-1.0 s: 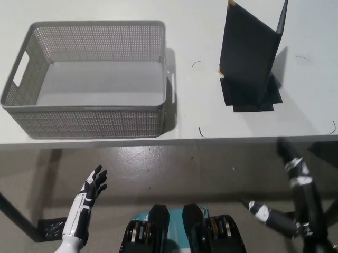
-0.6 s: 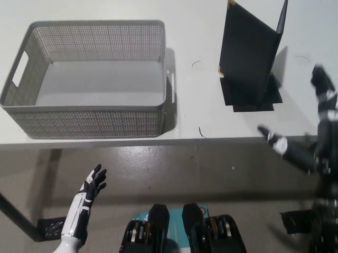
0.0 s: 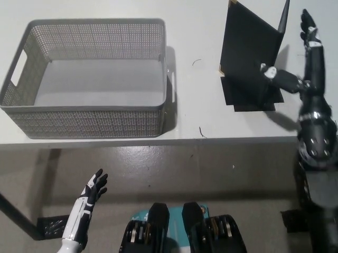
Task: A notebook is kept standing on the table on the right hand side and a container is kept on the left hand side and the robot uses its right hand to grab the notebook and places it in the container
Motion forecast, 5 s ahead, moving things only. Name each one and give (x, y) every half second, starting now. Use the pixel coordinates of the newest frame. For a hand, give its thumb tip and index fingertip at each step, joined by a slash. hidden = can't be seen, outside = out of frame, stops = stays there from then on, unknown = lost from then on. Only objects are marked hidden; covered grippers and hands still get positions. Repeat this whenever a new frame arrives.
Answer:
black notebook: (255, 51) (257, 51) (279, 43) (286, 19) (277, 1) hidden (96, 21) (94, 52) (93, 88) (93, 91) (93, 91)
left hand: (98, 179)/(101, 169) (98, 179)/(101, 170) (99, 179)/(103, 170) (100, 179)/(103, 170) (100, 180)/(104, 170) (102, 179)/(106, 170) (103, 176)/(108, 167) (104, 175)/(109, 166) (105, 175)/(110, 166) (106, 176)/(111, 167) (106, 178)/(111, 168)
right hand: (261, 65)/(305, 10) (246, 62)/(289, 33) (263, 58)/(288, 42) (274, 27)/(292, 27) (270, 0)/(288, 0) outside (90, 10)/(109, 0) (85, 34)/(100, 0) (79, 47)/(95, 0) outside (211, 106)/(242, 46)

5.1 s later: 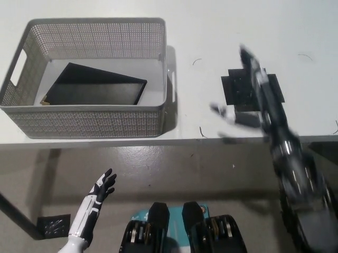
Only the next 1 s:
left hand: (106, 178)/(111, 169) (106, 170)/(110, 160) (105, 169)/(109, 160)
right hand: (211, 106)/(242, 46) (241, 197)/(277, 144) (235, 200)/(267, 150)

